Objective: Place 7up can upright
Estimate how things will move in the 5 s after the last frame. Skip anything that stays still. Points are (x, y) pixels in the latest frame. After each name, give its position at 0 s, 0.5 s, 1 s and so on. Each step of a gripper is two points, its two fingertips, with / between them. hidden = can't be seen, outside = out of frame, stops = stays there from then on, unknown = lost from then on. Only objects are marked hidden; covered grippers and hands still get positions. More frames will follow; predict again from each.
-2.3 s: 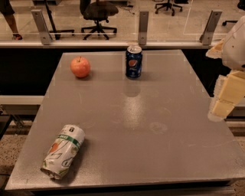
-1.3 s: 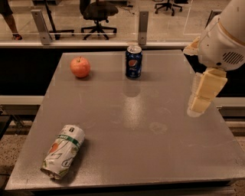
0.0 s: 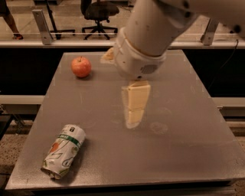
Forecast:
white and green 7up can: (63, 152) (63, 152) (63, 152) (63, 152) (63, 152) (63, 152) (63, 152) (63, 152) (65, 152) (69, 147) (77, 129)
robot gripper with yellow fingers: (131, 126)/(101, 60) (113, 134)/(71, 74) (103, 141)/(47, 91) (99, 147)/(30, 108) (96, 150)/(22, 123) (97, 155)/(23, 134) (94, 164)/(24, 146) (84, 173)/(33, 159) (75, 175)/(41, 164) (76, 168)/(46, 156) (81, 148)/(54, 134)

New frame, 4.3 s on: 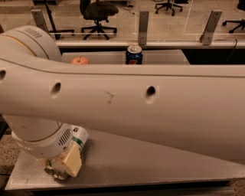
white and green 7up can: (67, 152) (74, 135) (83, 116) (93, 99) (99, 93) (103, 91) (105, 93) (105, 97) (102, 101) (101, 103) (101, 105)
robot gripper with yellow fingers: (74, 175)/(43, 164) (79, 155)/(51, 141) (86, 133)/(61, 117) (92, 113)/(72, 94) (94, 104)/(80, 82) (96, 99)/(87, 76) (96, 96)/(92, 75) (95, 99)/(95, 77) (94, 102)/(96, 80) (94, 104)/(97, 82) (93, 105)/(97, 84)

